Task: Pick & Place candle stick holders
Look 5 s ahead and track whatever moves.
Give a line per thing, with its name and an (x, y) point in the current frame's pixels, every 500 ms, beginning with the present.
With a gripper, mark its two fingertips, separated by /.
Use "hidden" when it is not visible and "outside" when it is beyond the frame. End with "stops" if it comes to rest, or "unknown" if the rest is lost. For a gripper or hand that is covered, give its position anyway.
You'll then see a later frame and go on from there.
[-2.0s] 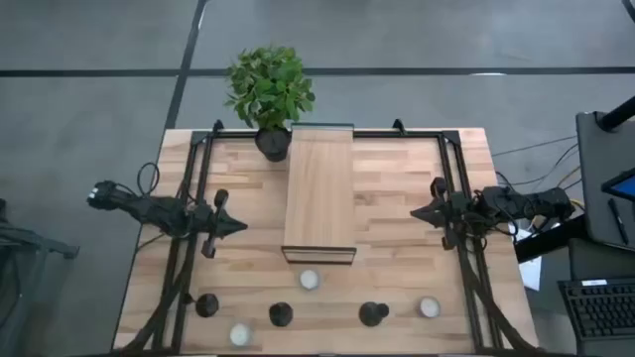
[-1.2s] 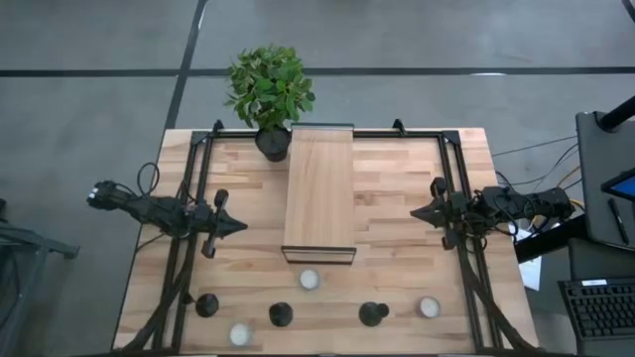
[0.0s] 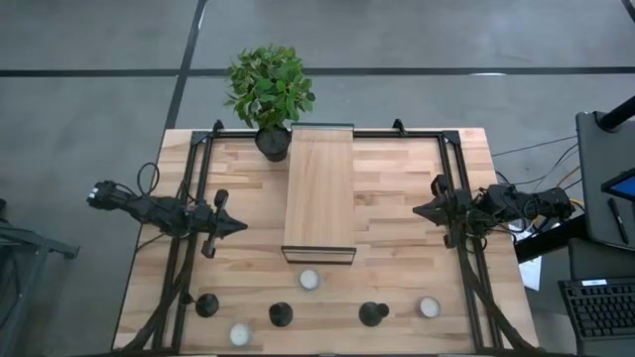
white tealight candle: (428, 307) (428, 307) (428, 307) (428, 307) (428, 307) hidden hidden hidden hidden hidden (366, 192)
robot's right gripper: (413, 211)/(413, 211) (417, 207)/(417, 207) (406, 258)/(406, 258) (427, 286)/(427, 285) (434, 301)/(435, 294) (433, 298)/(433, 293) (430, 300)/(430, 296) (430, 297)/(430, 297) (433, 277)/(433, 277) (402, 248)/(402, 248) (375, 194)/(375, 194)

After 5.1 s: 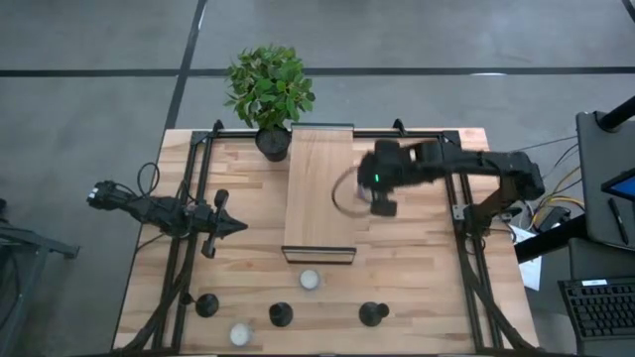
white tealight candle: (366, 192) (344, 156) hidden hidden (342, 140) stops
robot's right gripper: (368, 181)/(368, 181) (347, 147)/(347, 147) (350, 133)/(350, 133) (347, 134)/(347, 134) (343, 133)/(343, 133) (344, 132)/(344, 126) (347, 139)/(348, 134) (337, 178)/(337, 174) (331, 243)/(328, 237) (326, 290)/(322, 284) (325, 299)/(321, 293)

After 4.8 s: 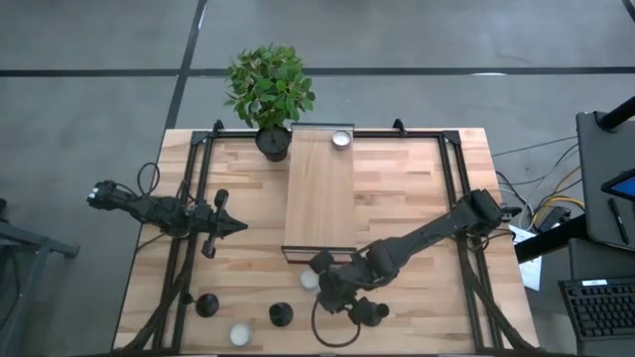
robot's right gripper: (326, 299)/(322, 294) (322, 301)/(317, 294) (319, 297)/(315, 289) (319, 295)/(315, 289) (313, 287)/(310, 280) (312, 285)/(310, 279) (310, 284)/(308, 278) (311, 284)/(310, 279) (313, 285)/(313, 285) (312, 308)/(312, 308) (308, 284)/(308, 284)

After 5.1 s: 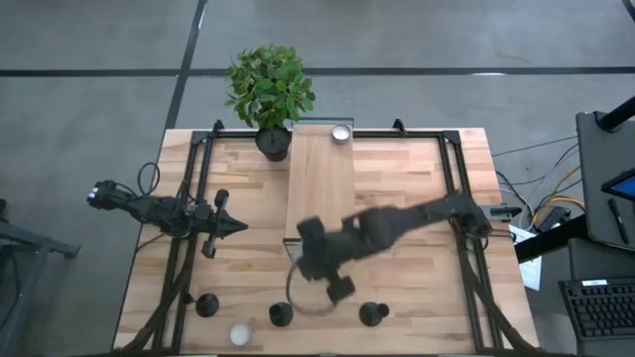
white tealight candle: (301, 257) (305, 195) (310, 162) (314, 136) hidden hidden hidden hidden hidden hidden (319, 133)
robot's right gripper: (306, 269)/(306, 269) (304, 185)/(304, 185) (311, 141)/(311, 141) (307, 144)/(307, 144) (309, 141)/(309, 141) (312, 136)/(312, 136) (312, 141)/(313, 140) (310, 140)/(313, 136) (313, 144)/(315, 142) (315, 165)/(316, 162) (334, 196)/(334, 195)

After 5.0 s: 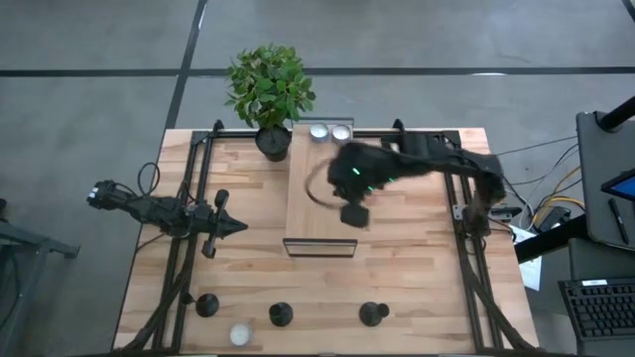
black candlestick holder: (373, 313) (373, 313) (373, 313) (373, 313) (373, 313) (373, 313) (372, 309) (371, 304) (365, 274) (359, 244) (349, 221)
robot's right gripper: (334, 196)/(334, 195) (381, 235)/(381, 235) (411, 293)/(411, 293) (398, 320)/(397, 313) (383, 318)/(383, 305) (377, 314)/(378, 304) (376, 313)/(377, 307) (375, 307)/(375, 306) (374, 297)/(374, 297) (373, 255)/(373, 255) (353, 217)/(353, 217)

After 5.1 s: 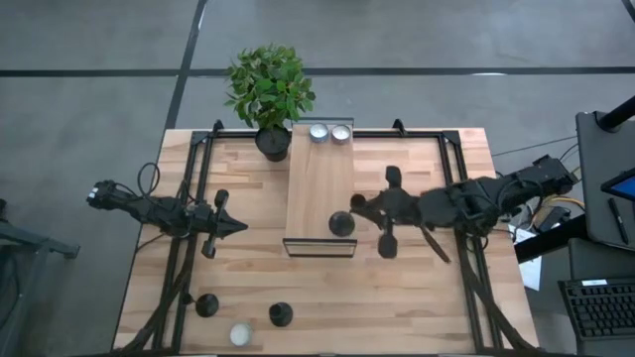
robot's left gripper: (247, 228)/(247, 228) (247, 228)/(247, 228) (247, 228)/(247, 228) (247, 228)/(247, 228) (247, 228)/(247, 228) (247, 228)/(247, 228) (247, 228)/(247, 228) (247, 228)/(247, 228) (247, 228)/(247, 228) (247, 228)/(247, 228) (240, 216)/(240, 216)
robot's right gripper: (351, 212)/(351, 211) (343, 210)/(343, 209) (343, 208)/(344, 208) (342, 211)/(342, 210) (342, 211)/(342, 210) (342, 213)/(343, 209) (345, 216)/(348, 205) (359, 241)/(361, 229) (369, 277)/(368, 266) (363, 271)/(362, 263) (358, 260)/(357, 255)

